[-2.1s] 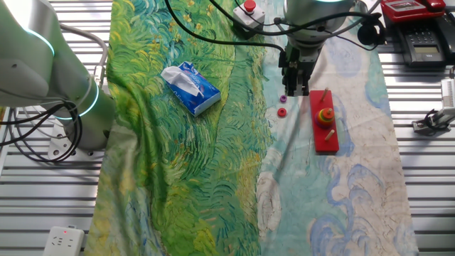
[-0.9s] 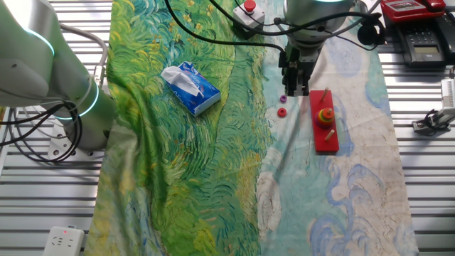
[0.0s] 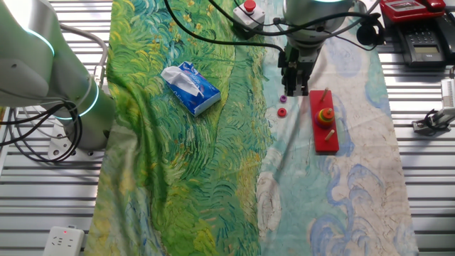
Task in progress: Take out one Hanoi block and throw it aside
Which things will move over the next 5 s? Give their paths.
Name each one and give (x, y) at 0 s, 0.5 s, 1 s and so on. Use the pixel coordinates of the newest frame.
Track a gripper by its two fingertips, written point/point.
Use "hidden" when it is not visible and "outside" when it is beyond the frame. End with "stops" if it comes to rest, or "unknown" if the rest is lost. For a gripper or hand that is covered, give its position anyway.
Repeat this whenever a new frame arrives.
gripper: (289, 93)/(289, 93) (289, 93)/(289, 93) (289, 93)/(289, 93) (289, 93)/(289, 93) (289, 93)/(289, 93) (289, 93)/(289, 93) (289, 93)/(289, 93) (299, 91)/(299, 91) (326, 95)/(326, 95) (331, 105)/(331, 105) (328, 110)/(328, 110)

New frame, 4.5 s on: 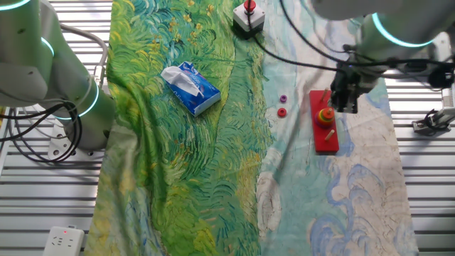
gripper: (331, 105)/(331, 105) (328, 110)/(328, 110) (329, 108)/(329, 110) (332, 103)/(332, 113) (331, 99)/(332, 120) (330, 104)/(331, 118) stops

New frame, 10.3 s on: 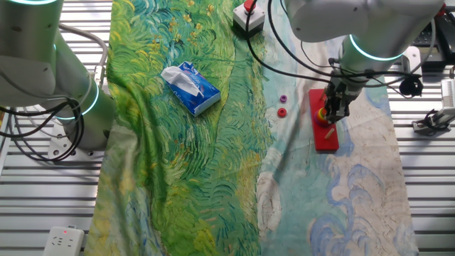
orange Hanoi ring: (327, 112) (327, 111) (327, 110) (328, 108) (332, 101) (330, 102) (322, 114) (311, 132) (305, 143) stops
gripper: (328, 105)/(329, 118) (328, 104)/(328, 117) (328, 107)/(328, 115) (329, 105)/(329, 114) (331, 97)/(331, 106) (330, 97)/(330, 105) (321, 111)/(322, 121) (313, 115)/(314, 124) (312, 106)/(315, 130) (314, 98)/(319, 134) (313, 99)/(319, 134)

